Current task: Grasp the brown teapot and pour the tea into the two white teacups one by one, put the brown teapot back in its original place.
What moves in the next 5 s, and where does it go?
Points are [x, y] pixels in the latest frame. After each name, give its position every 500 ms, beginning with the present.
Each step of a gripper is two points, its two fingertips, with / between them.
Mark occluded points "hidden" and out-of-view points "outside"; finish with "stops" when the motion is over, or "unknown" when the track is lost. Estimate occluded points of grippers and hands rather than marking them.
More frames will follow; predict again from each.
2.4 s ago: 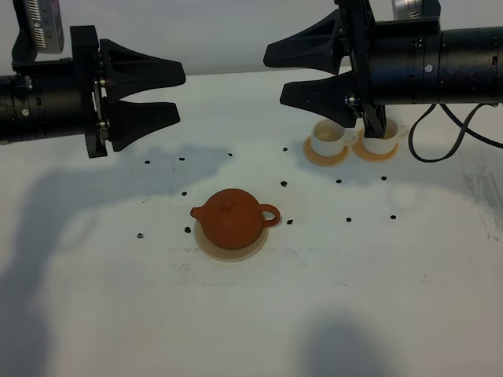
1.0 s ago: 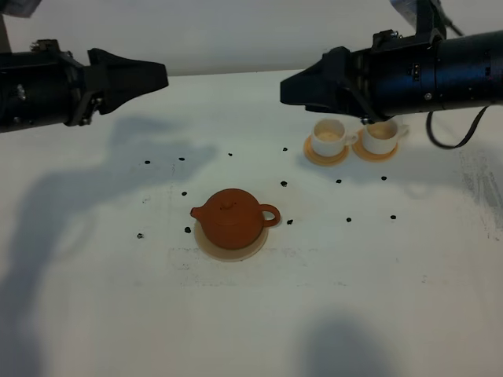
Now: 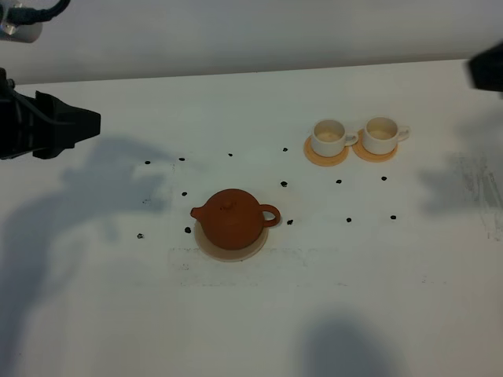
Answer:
left gripper: [99, 122]/[100, 126] [141, 114]/[145, 125] [183, 106]/[190, 123] [225, 98]/[235, 122] [250, 101]/[257, 124] [258, 101]/[263, 123] [275, 110]/[275, 133] [297, 124]/[290, 148] [327, 150]/[314, 174] [322, 163]/[309, 186] [312, 176]/[301, 198]

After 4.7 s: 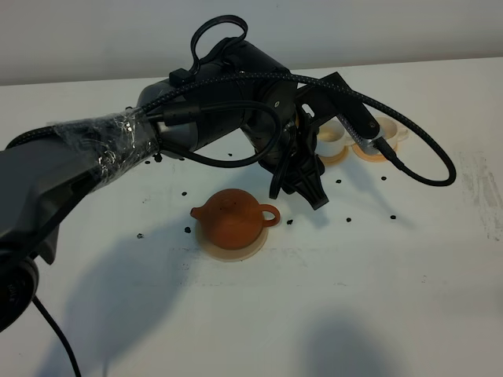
left gripper: [320, 169]/[307, 191] [306, 182]/[295, 203] [292, 196]/[284, 215] [279, 209]/[272, 227] [273, 205]/[265, 223] [278, 213]/[272, 228] [278, 217]/[274, 228] [281, 221]/[278, 232] [285, 222]/[282, 233] [286, 235]/[282, 245] [280, 247]/[274, 257]

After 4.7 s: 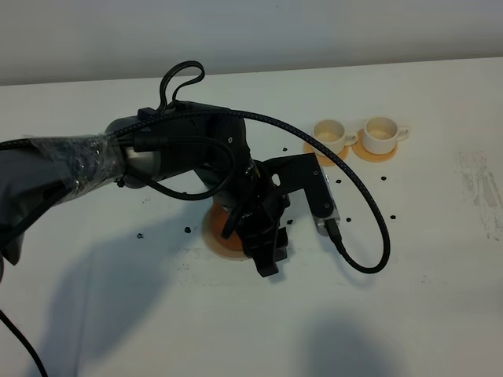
brown teapot: [238, 219] [236, 220] [233, 221] [229, 221] [226, 221] [223, 221] [221, 222] stops
large round beige coaster: [238, 229] [237, 229] [234, 230] [231, 231] [229, 231] stops
left gripper: [284, 243]/[279, 254] [277, 249]/[271, 260] [256, 262]/[247, 268] [244, 263]/[234, 268] [232, 262]/[221, 265] [219, 260]/[208, 262] [210, 259]/[198, 259] [204, 255]/[190, 254] [209, 248]/[185, 246] [170, 207]/[163, 217] [159, 215]/[163, 230]

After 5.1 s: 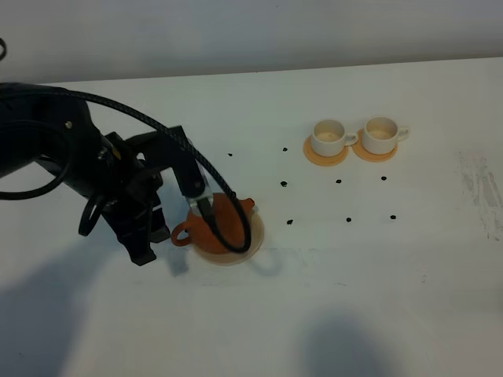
brown teapot: [219, 223] [219, 223] [219, 223] [219, 223] [219, 223] [219, 223] [219, 221] [226, 203] [236, 173] [255, 151] [277, 132]
left gripper: [160, 223]/[165, 238] [166, 231]/[171, 245] [178, 229]/[185, 243] [183, 227]/[189, 242] [184, 231]/[189, 244] [184, 232]/[188, 241] [185, 227]/[188, 234] [190, 207]/[193, 214] [199, 175]/[202, 182] [218, 151]/[221, 158] [242, 130]/[244, 137]

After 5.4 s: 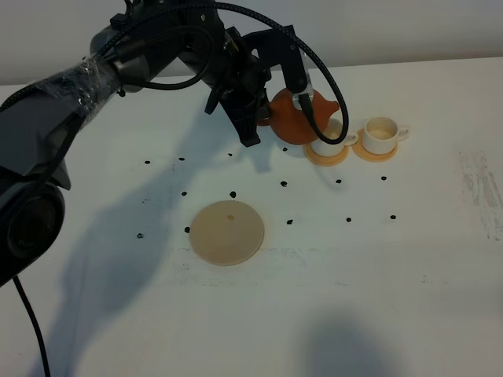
brown teapot: [297, 115] [292, 112] [286, 108] [284, 108] [285, 106] [285, 107] [283, 108] [281, 107] [281, 107] [282, 106] [286, 105]
left gripper: [263, 112]/[265, 119] [259, 105]/[259, 112] [255, 98]/[254, 105] [255, 99]/[254, 107] [256, 97]/[255, 104] [257, 95]/[255, 102] [256, 95]/[254, 102] [255, 94]/[253, 101] [255, 93]/[252, 100] [256, 91]/[254, 98] [260, 90]/[257, 97]

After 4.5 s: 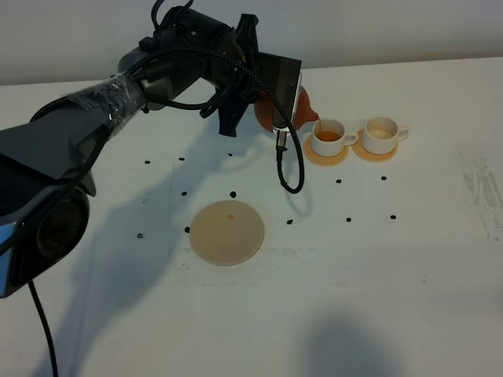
left gripper: [256, 91]/[254, 98] [260, 90]/[258, 97] [259, 89]/[256, 96] [258, 89]/[255, 96] [258, 86]/[255, 93] [259, 84]/[257, 91] [262, 84]/[259, 91] [262, 84]/[259, 91] [262, 83]/[259, 90] [262, 83]/[260, 90] [261, 92]/[259, 99]

